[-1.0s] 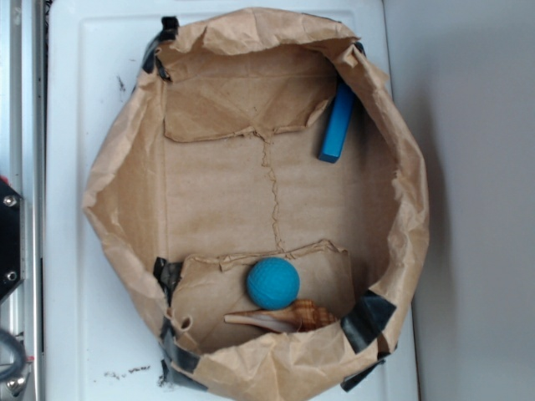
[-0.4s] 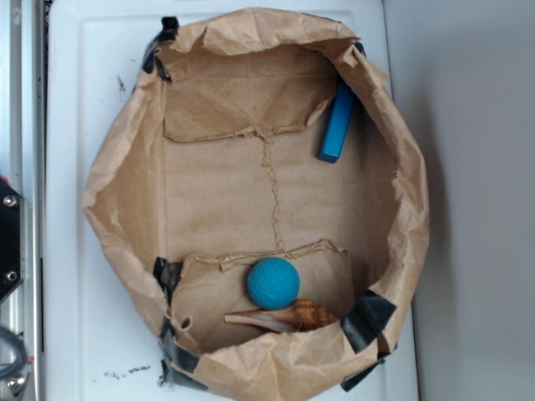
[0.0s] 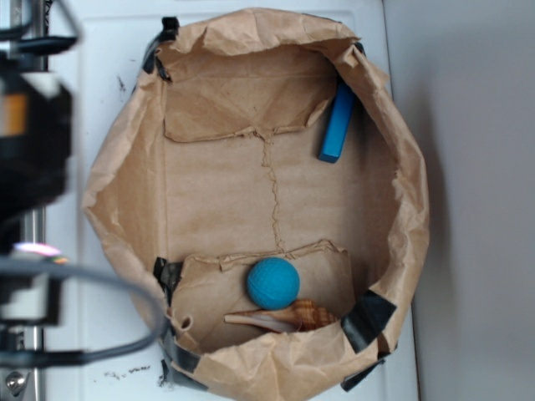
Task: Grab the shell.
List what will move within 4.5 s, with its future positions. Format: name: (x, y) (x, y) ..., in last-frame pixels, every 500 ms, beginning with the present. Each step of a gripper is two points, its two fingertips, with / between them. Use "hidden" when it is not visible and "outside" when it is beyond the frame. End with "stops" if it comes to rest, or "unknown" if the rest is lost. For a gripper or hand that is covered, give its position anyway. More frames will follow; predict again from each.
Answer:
brown spiral seashell: (286, 317) (286, 317) (286, 317) (286, 317) (286, 317) hidden hidden hidden (263, 297) (243, 246)
blue dimpled ball: (273, 283) (273, 283) (273, 283) (273, 283) hidden hidden hidden hidden (253, 264) hidden
black robot gripper: outside outside (155, 125)/(236, 129) (186, 191)/(259, 194) (263, 255)/(330, 255) (269, 273)/(330, 273) (274, 291)/(330, 291) (279, 310)/(330, 310) (269, 286)/(313, 288) (247, 218)/(293, 219)

